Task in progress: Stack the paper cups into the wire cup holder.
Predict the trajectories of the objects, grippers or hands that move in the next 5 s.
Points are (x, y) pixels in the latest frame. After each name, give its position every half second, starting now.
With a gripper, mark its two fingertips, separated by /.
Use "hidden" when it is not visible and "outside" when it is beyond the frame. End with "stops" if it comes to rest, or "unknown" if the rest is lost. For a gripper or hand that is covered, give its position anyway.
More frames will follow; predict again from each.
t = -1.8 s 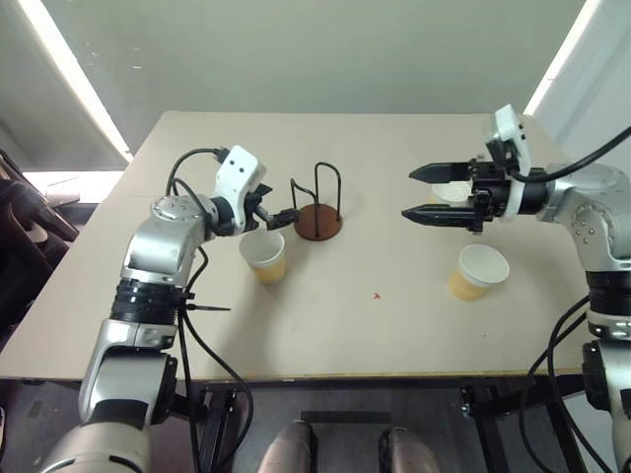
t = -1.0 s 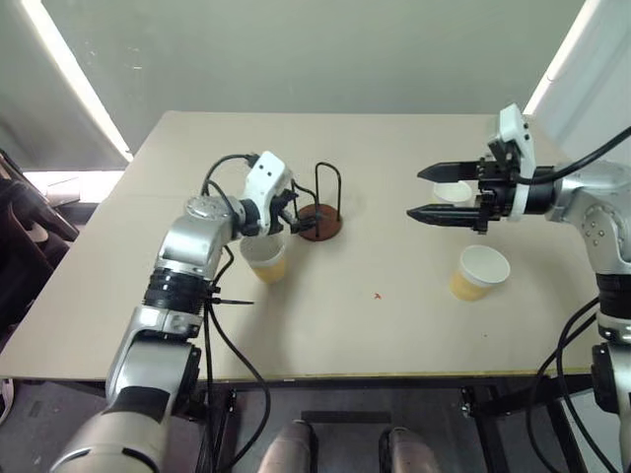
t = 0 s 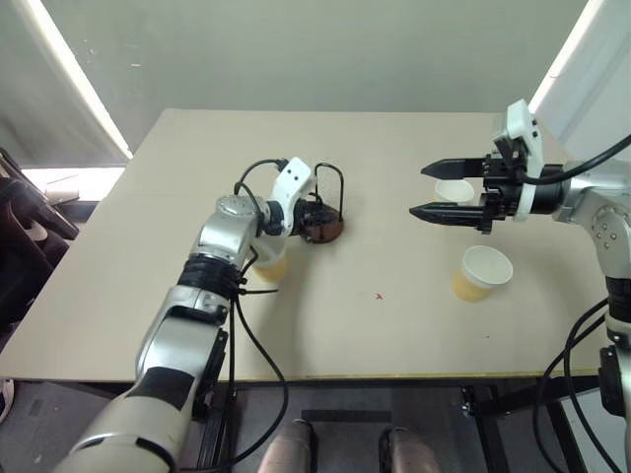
wire cup holder with wooden base: (320, 207) (358, 226) (377, 275) (371, 274) (367, 275) (365, 275) stops
yellow and white paper cup: (450, 200) (452, 201) (454, 202) (454, 202) (452, 201) (452, 201) (452, 201) (450, 201) (450, 201) (449, 200) (435, 160)
left gripper: (338, 216)/(332, 211) (371, 233)/(367, 228) (386, 282)/(385, 277) (378, 283)/(377, 277) (364, 304)/(364, 274) (351, 310)/(351, 263) (327, 234)/(315, 192) (325, 220)/(308, 179) (324, 218)/(306, 178) (317, 225)/(300, 185) (299, 225)/(284, 184)
right gripper: (409, 210)/(420, 171) (430, 214)/(443, 176) (459, 212)/(476, 173) (459, 213)/(476, 174) (448, 207)/(463, 167) (434, 202)/(448, 162) (432, 207)/(445, 169) (441, 221)/(453, 185) (434, 223)/(445, 189) (438, 212)/(442, 200) (436, 170)/(440, 162)

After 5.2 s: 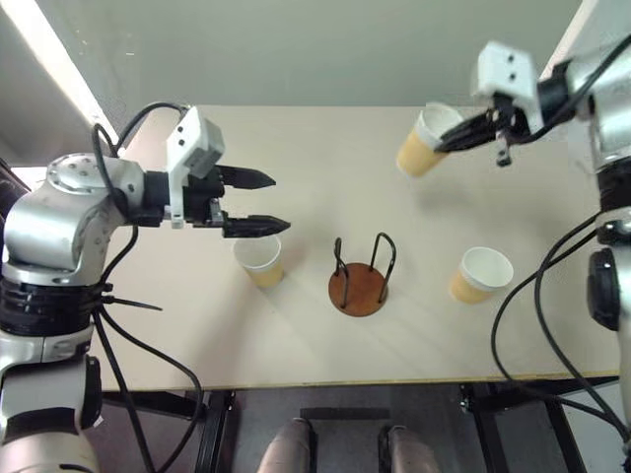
yellow and white paper cup: (428, 140) (401, 161) (378, 196) (361, 229) (356, 249) (353, 266) stops
yellow and white paper cup: (260, 260) (258, 260) (255, 259) (252, 259) (252, 259) (252, 259) (252, 259) (252, 259) (252, 259) (267, 223) (307, 198)
yellow and white paper cup: (481, 275) (477, 274) (472, 272) stops
left gripper: (291, 225)/(277, 182) (290, 225)/(276, 184) (288, 226)/(276, 185) (287, 228)/(275, 186) (279, 241)/(270, 196) (269, 261)/(265, 211) (247, 282)/(246, 233) (248, 291)/(249, 243) (257, 282)/(257, 266) (273, 240)/(270, 232) (309, 213)/(306, 205)
right gripper: (434, 150)/(439, 141) (411, 172)/(415, 163) (389, 208)/(392, 199) (372, 241)/(374, 233) (370, 209)/(369, 184) (374, 181)/(372, 145) (388, 194)/(381, 159) (394, 200)/(385, 166) (394, 223)/(384, 187) (398, 229)/(389, 194) (408, 230)/(404, 196)

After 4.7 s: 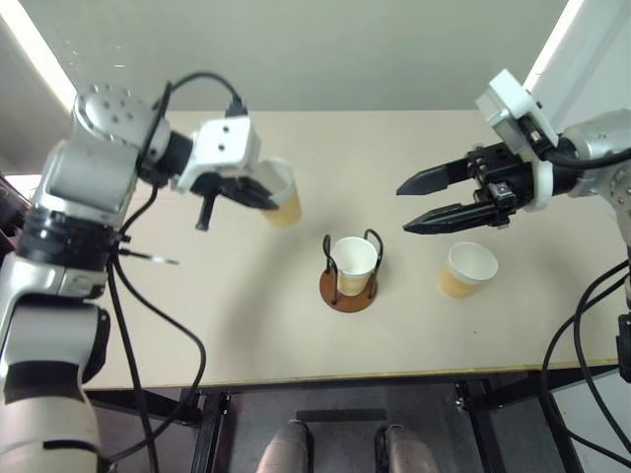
yellow and white paper cup: (276, 192) (328, 203) (362, 215) (364, 226) (359, 228) (361, 240) (360, 257) (359, 264) (358, 264) stops
yellow and white paper cup: (467, 271) (470, 271) (473, 271) (476, 272) (476, 272) (476, 272) (476, 272) (476, 272) (475, 272) (472, 267) (450, 190)
left gripper: (279, 207)/(275, 199) (329, 217)/(326, 208) (359, 230)/(358, 222) (358, 245)/(359, 237) (355, 243)/(355, 236) (355, 255)/(356, 247) (360, 255)/(374, 221) (336, 237)/(350, 185) (297, 218)/(300, 165) (295, 217)/(295, 164) (277, 227)/(277, 174)
right gripper: (402, 228)/(395, 193) (412, 232)/(410, 198) (419, 233)/(420, 200) (421, 230)/(423, 197) (421, 228)/(423, 195) (421, 229)/(423, 196) (425, 230)/(428, 196) (447, 257)/(449, 223) (472, 292)/(471, 262) (464, 283)/(465, 269) (447, 213)/(456, 202)

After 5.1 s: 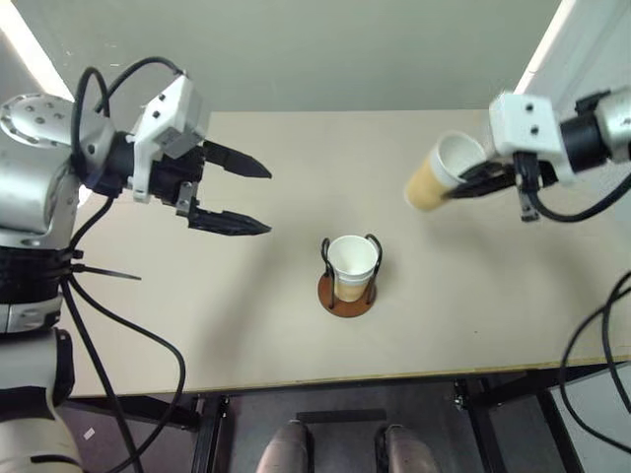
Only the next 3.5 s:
yellow and white paper cup: (445, 171) (370, 192) (366, 217) (360, 235) (353, 251) (350, 258) stops
left gripper: (272, 229)/(272, 176) (264, 232)/(262, 180) (264, 231)/(262, 180) (263, 228)/(261, 177) (265, 225)/(261, 175) (277, 196)/(258, 157) (261, 173)/(223, 149) (242, 169)/(198, 152)
right gripper: (443, 196)/(453, 184) (374, 218)/(381, 205) (371, 242)/(376, 230) (366, 257)/(370, 245) (355, 262)/(342, 221) (371, 211)/(375, 167) (398, 177)/(420, 145) (405, 174)/(429, 147)

